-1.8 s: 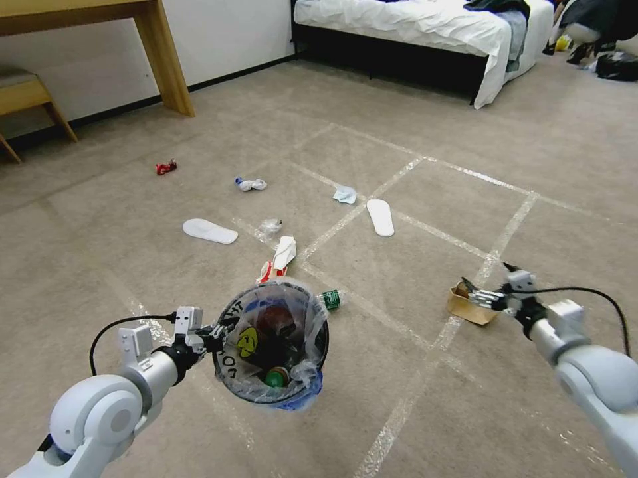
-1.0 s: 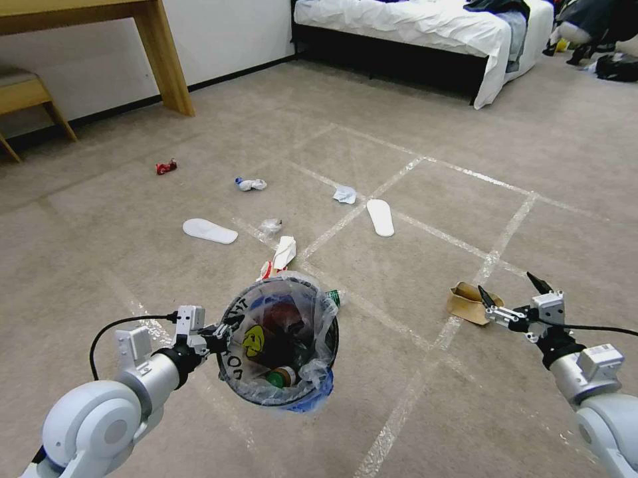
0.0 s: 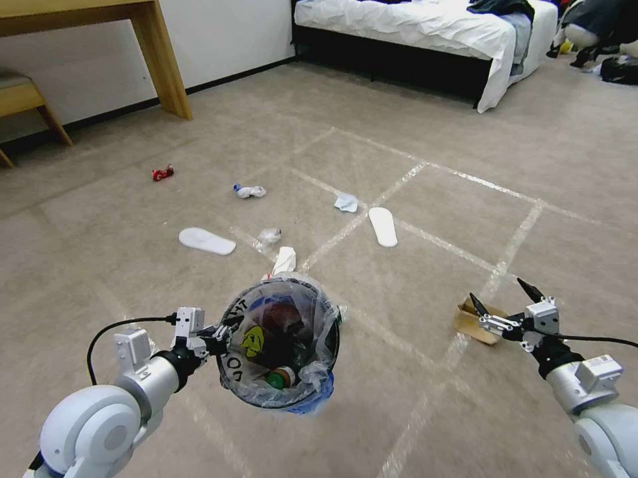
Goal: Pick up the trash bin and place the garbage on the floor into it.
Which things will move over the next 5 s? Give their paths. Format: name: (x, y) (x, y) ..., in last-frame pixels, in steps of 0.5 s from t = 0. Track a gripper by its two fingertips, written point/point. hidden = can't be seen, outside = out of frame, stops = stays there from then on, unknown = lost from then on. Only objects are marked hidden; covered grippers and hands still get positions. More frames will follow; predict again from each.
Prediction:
trash bin with plastic liner: (279, 346) (277, 346) (273, 342) (272, 342) (266, 339) (259, 337) (262, 342) (265, 347) (270, 352) (275, 357) (279, 357)
brown paper bag: (480, 323) (500, 356) (499, 354) (499, 354) (499, 354) (499, 354) (498, 354) (496, 354) (501, 356) (509, 360) (528, 357)
clear water bottle with green label: (324, 319) (328, 352) stops
red and white paper bag: (275, 279) (274, 309) stops
robot's left gripper: (241, 318)/(241, 318) (239, 321)/(240, 321) (236, 317)/(237, 317) (235, 317)/(235, 317) (225, 317)/(226, 317) (223, 317)/(223, 317) (226, 322)/(226, 322) (229, 326)/(229, 326) (230, 327)/(231, 327) (237, 331)/(237, 331) (242, 331)/(242, 331)
robot's right gripper: (522, 281)/(474, 295) (516, 287)/(469, 301) (536, 274)/(492, 288) (538, 308)/(508, 324) (473, 321)/(455, 342) (487, 326)/(469, 348) (499, 341)/(479, 361) (496, 342)/(475, 362) (492, 344)/(480, 355) (500, 352)/(500, 352) (526, 354)/(526, 354)

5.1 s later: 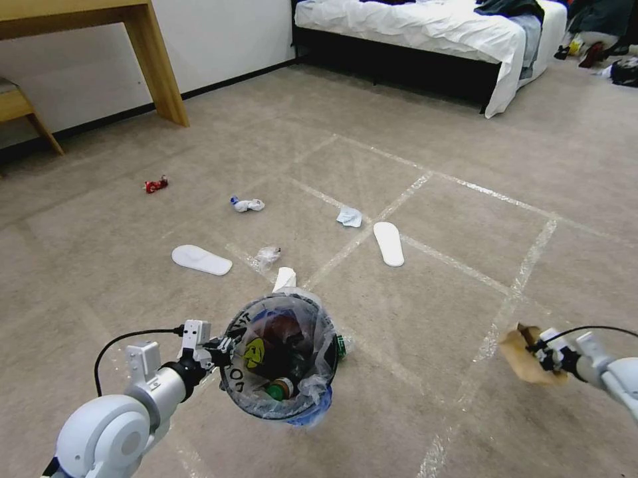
trash bin with plastic liner: (280, 356) (285, 368) (293, 355) (309, 347) (336, 345) (359, 342) (370, 339) (364, 336) (348, 334) (315, 331) (282, 329)
brown paper bag: (532, 356) (501, 263) (445, 219) (399, 190) (374, 207) (356, 260) (351, 304) (363, 336) (359, 353) (328, 349) (297, 346)
robot's left gripper: (244, 330)/(245, 330) (251, 332)/(251, 332) (248, 317)/(249, 318) (274, 312)/(274, 312) (301, 309)/(301, 309) (324, 309)/(325, 310) (333, 309)/(334, 309) (324, 307)/(325, 307) (314, 310)/(315, 310) (297, 316)/(298, 316) (243, 313)/(243, 313)
robot's right gripper: (531, 345)/(530, 345) (509, 260)/(509, 261) (446, 204)/(446, 204) (419, 170)/(419, 170) (380, 205)/(380, 205) (357, 273)/(357, 273) (354, 293)/(354, 293) (358, 280)/(352, 312) (369, 263)/(357, 329) (414, 189)/(391, 254) (437, 238)/(407, 259)

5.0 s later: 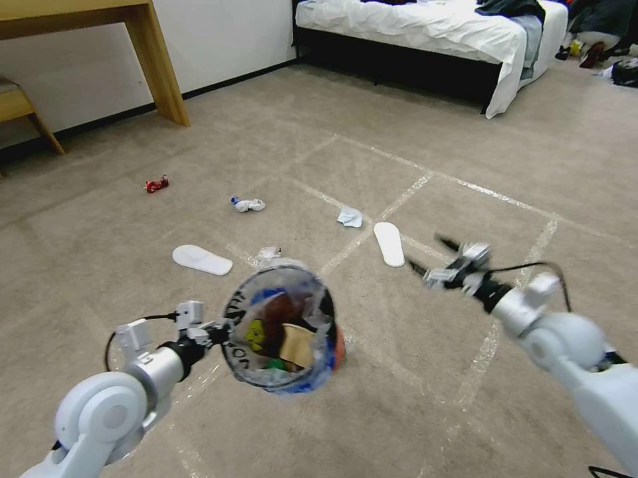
trash bin with plastic liner: (282, 329) (241, 318) (227, 313) (219, 306) (218, 305) (220, 307) (223, 310) (226, 314) (228, 319) (231, 319) (243, 321)
brown paper bag: (297, 346) (255, 334) (242, 329) (237, 321) (236, 319) (238, 320) (240, 323) (243, 328) (247, 332) (250, 333) (261, 335)
clear water bottle with green label: (328, 349) (328, 349) (328, 349) (328, 349) (328, 349) (328, 349) (328, 349) (328, 349) (327, 350) (328, 336) (356, 273)
robot's left gripper: (243, 313)/(243, 313) (195, 305)/(195, 305) (186, 304)/(186, 303) (174, 295)/(174, 294) (179, 297)/(180, 297) (181, 298)/(181, 298) (183, 301)/(184, 301) (185, 305)/(186, 304) (188, 309)/(189, 309) (191, 309)/(191, 309) (204, 305)/(204, 305)
robot's right gripper: (437, 238)/(407, 259) (362, 287)/(348, 316) (325, 302)/(325, 333) (327, 324)/(331, 354) (338, 329)/(344, 359) (341, 326)/(348, 355) (340, 328)/(346, 358) (338, 332)/(342, 360) (338, 333)/(341, 355) (336, 337)/(337, 345) (371, 267)/(370, 274)

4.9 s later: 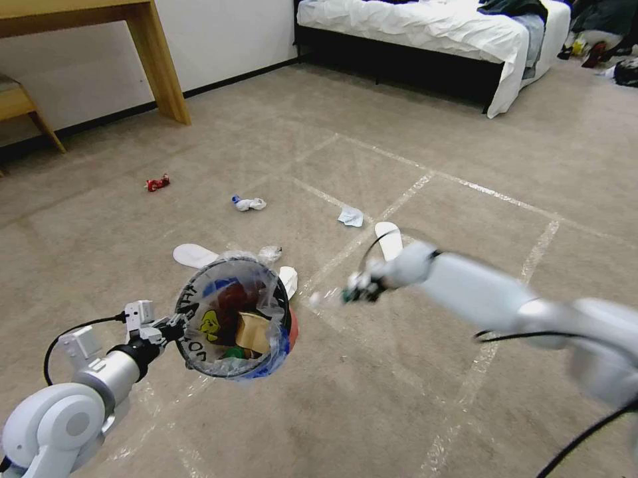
trash bin with plastic liner: (236, 319) (272, 332) (281, 348) (290, 363) (289, 366) (280, 359) (273, 354) (269, 355) (252, 345) (241, 342) (239, 345)
brown paper bag: (254, 333) (288, 347) (297, 362) (306, 377) (303, 379) (294, 374) (287, 371) (285, 371) (269, 362) (258, 359) (255, 363)
clear water bottle with green label: (340, 296) (419, 180) (381, 209) (344, 238) (299, 287) (265, 306) (262, 337) (265, 342) (247, 333) (236, 331) (234, 333)
robot's left gripper: (197, 306)/(198, 306) (234, 312)/(235, 312) (245, 323)/(245, 323) (253, 336)/(254, 336) (247, 337)/(248, 337) (245, 334)/(246, 334) (237, 330)/(238, 330) (235, 332)/(235, 332) (208, 329)/(209, 329) (208, 326)/(208, 326) (201, 327)/(201, 327)
robot's right gripper: (360, 286)/(359, 293) (432, 189)/(427, 196) (433, 165)/(425, 174) (339, 259)/(334, 271) (297, 305)/(293, 317) (274, 311)/(270, 328) (270, 302)/(259, 348) (293, 276)/(278, 325) (418, 216)/(391, 249) (461, 261)/(431, 287) (466, 294)/(435, 318)

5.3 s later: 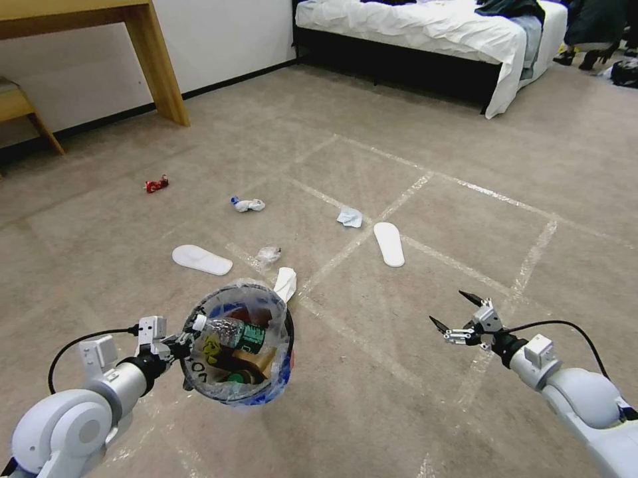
red and white paper bag: (274, 307) (278, 306) (281, 306) (295, 305) (323, 305) (365, 308) (381, 312) (379, 311) (375, 311) (351, 307) (347, 306)
robot's right gripper: (462, 293)/(431, 318) (450, 295)/(421, 320) (449, 297)/(420, 322) (452, 301)/(423, 327) (448, 299)/(420, 325) (443, 301)/(415, 327) stops

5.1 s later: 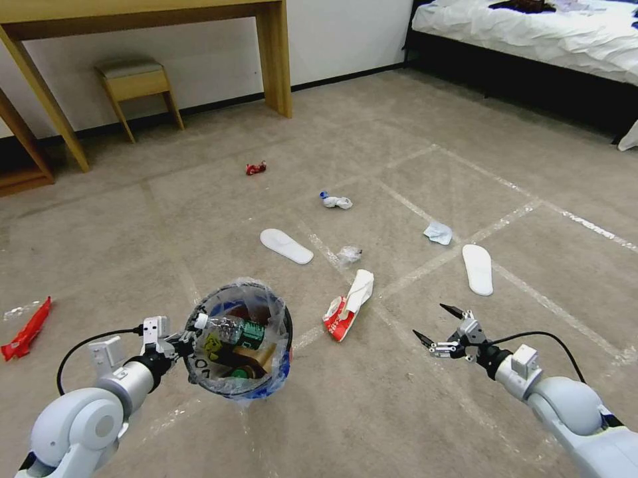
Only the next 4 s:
trash bin with plastic liner: (238, 341) (236, 340) (236, 340) (232, 342) (227, 344) (218, 338) (199, 328) stops
brown paper bag: (254, 358) (252, 356) (251, 356) (247, 358) (242, 359) (234, 354) (216, 342) stops
clear water bottle with green label: (232, 331) (230, 330) (229, 330) (226, 332) (221, 333) (211, 327) (193, 318) stops
red and white paper bag: (347, 306) (349, 329) (352, 361) (353, 375) stops
robot's left gripper: (203, 325)/(203, 325) (199, 325)/(200, 325) (200, 325)/(200, 324) (200, 327)/(201, 327) (190, 327)/(190, 327) (182, 323)/(182, 323) (158, 314)/(159, 314) stops
robot's right gripper: (443, 306)/(416, 331) (439, 307)/(412, 333) (439, 306)/(412, 331) (440, 304)/(412, 330) (430, 293)/(402, 317) (402, 293)/(383, 323) (368, 317)/(384, 348) (372, 339)/(389, 370) (368, 342)/(379, 374)

